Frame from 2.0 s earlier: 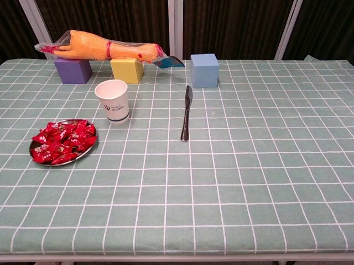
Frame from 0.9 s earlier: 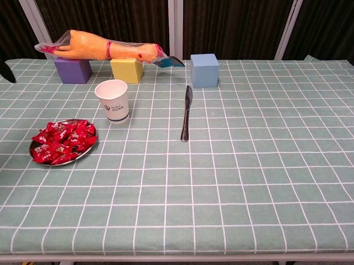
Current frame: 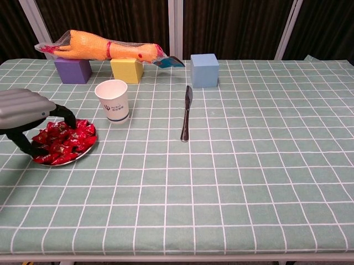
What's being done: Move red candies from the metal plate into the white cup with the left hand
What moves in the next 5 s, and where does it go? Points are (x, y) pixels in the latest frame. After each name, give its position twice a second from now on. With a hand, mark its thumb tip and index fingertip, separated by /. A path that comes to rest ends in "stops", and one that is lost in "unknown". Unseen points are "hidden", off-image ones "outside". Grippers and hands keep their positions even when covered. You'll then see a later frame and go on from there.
red wrapped candy: (62, 136) (61, 139) (73, 112) (103, 79) (110, 87) hidden hidden hidden hidden hidden hidden
red wrapped candy: (44, 137) (44, 135) (54, 106) (88, 71) (98, 79) (94, 82) hidden hidden hidden hidden hidden
red wrapped candy: (63, 149) (65, 149) (66, 147) (66, 147) (66, 147) (66, 147) (66, 147) (66, 147) (67, 147) (69, 145) (65, 138)
red wrapped candy: (79, 135) (79, 135) (79, 135) (79, 135) (79, 135) (79, 135) (79, 135) (79, 135) (79, 135) (75, 134) (71, 132)
red wrapped candy: (68, 130) (67, 131) (66, 131) (66, 131) (66, 131) (66, 131) (66, 131) (66, 131) (66, 131) (64, 132) (60, 134)
left robot hand: (47, 152)/(74, 128) (53, 144)/(59, 135) (70, 114)/(68, 109) (102, 79)/(98, 74) (110, 86)/(107, 81) (110, 84)/(115, 79) (108, 75)/(124, 59) (68, 115)/(94, 91) (64, 146)/(90, 126) (62, 154)/(85, 138) (72, 144)/(81, 136)

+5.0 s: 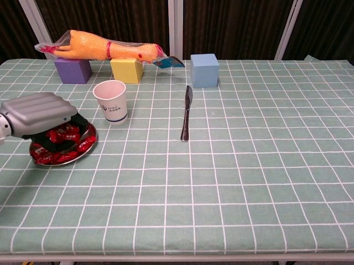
metal plate: (63, 142) (63, 142) (63, 142) (63, 142) (63, 142) (63, 142) (63, 142) (61, 143) (58, 148) (56, 155) (56, 155)
red wrapped candy: (65, 138) (72, 82) (98, 85) (106, 94) stops
red wrapped candy: (71, 131) (75, 73) (101, 68) (111, 91) stops
red wrapped candy: (52, 129) (51, 128) (51, 128) (51, 128) (51, 128) (51, 128) (51, 129) (49, 130) (49, 130) (55, 116) (81, 75)
red wrapped candy: (60, 134) (61, 136) (61, 136) (61, 136) (61, 136) (61, 136) (62, 136) (62, 136) (63, 137) (64, 139) (62, 144)
left robot hand: (73, 143)/(81, 136) (81, 89)/(87, 84) (105, 78)/(111, 76) (110, 83)/(121, 80) (72, 92)/(88, 75) (43, 124)/(63, 102) (37, 144)/(59, 124) (38, 146)/(59, 128) (44, 142)/(57, 130) (58, 124)/(62, 118) (84, 82)/(88, 77)

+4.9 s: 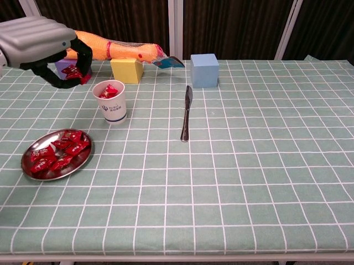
red wrapped candy: (76, 75) (102, 78) (101, 89) stops
red wrapped candy: (62, 144) (62, 144) (62, 144) (62, 144) (62, 144) (62, 145) (61, 147) (57, 150) (54, 150) (61, 128) (89, 79)
left robot hand: (79, 82)/(83, 76) (105, 83)/(108, 80) (108, 93)/(122, 81) (93, 98)/(115, 72) (48, 131)/(70, 107) (37, 160)/(61, 138) (39, 167)/(62, 147) (41, 164)/(54, 151) (44, 159)/(46, 152) (48, 139)/(49, 133) (74, 89)/(75, 83)

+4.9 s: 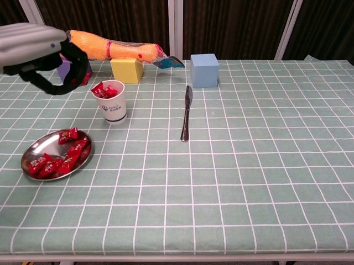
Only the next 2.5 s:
red wrapped candy: (82, 79) (115, 79) (113, 85) (112, 88) stops
left robot hand: (66, 90)/(67, 83) (105, 85)/(106, 80) (102, 81)/(114, 72) (67, 70)/(86, 49) (19, 57)/(38, 22) outside

